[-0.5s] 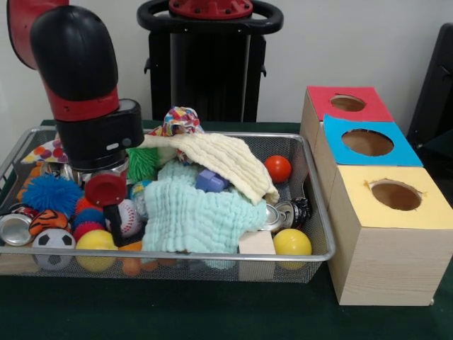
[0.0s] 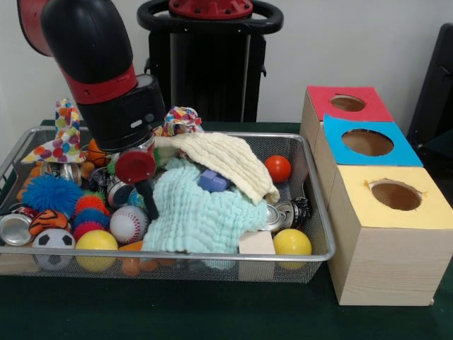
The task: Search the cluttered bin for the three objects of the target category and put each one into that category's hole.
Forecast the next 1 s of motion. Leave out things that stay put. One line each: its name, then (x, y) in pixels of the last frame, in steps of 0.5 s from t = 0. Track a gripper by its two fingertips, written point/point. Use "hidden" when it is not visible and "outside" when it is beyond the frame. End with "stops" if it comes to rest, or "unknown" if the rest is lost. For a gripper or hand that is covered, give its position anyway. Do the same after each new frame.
gripper: (152, 213)/(148, 199) (156, 204)/(152, 190) (158, 200)/(155, 191)

